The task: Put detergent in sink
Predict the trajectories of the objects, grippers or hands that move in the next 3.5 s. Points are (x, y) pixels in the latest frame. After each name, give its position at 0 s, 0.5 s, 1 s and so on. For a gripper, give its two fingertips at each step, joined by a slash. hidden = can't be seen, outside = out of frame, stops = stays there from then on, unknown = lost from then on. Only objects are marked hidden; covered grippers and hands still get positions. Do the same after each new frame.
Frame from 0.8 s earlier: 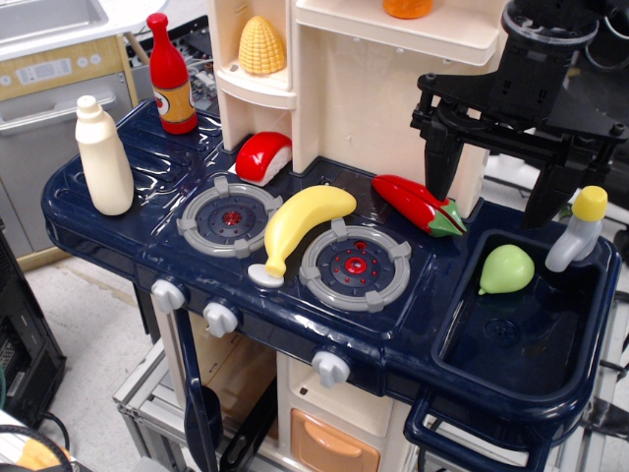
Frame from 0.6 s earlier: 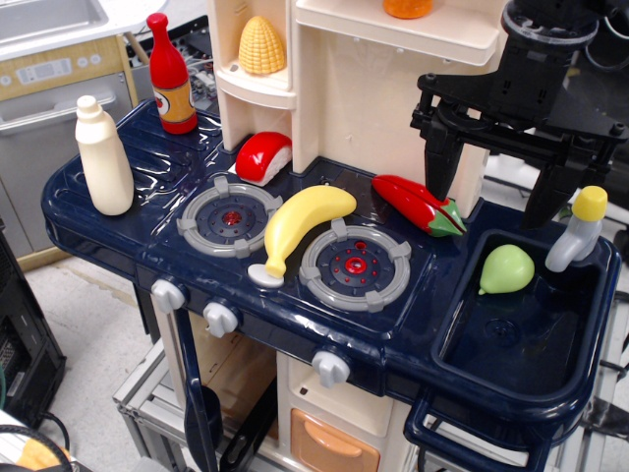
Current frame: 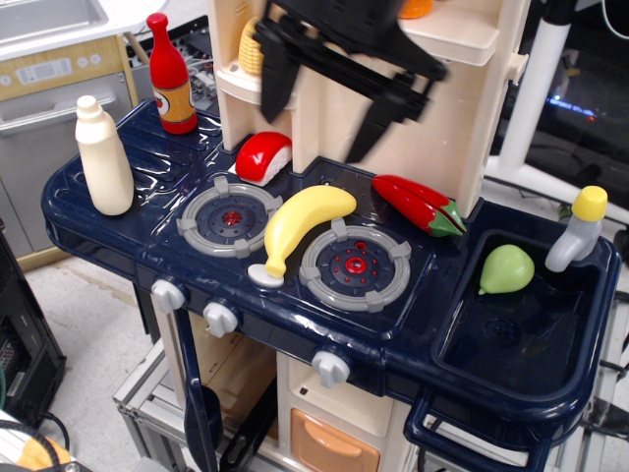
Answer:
cream detergent bottle: (104, 159) (104, 159) (104, 159) (104, 159) (104, 159) (104, 161) (105, 169) (168, 147)
black robot gripper: (269, 122)/(352, 163) (120, 62)/(199, 97) (92, 78)/(167, 104) (63, 95)/(134, 112) (55, 115)/(121, 125) (73, 137)/(132, 145) (79, 144)/(124, 151) (139, 122)/(188, 122)

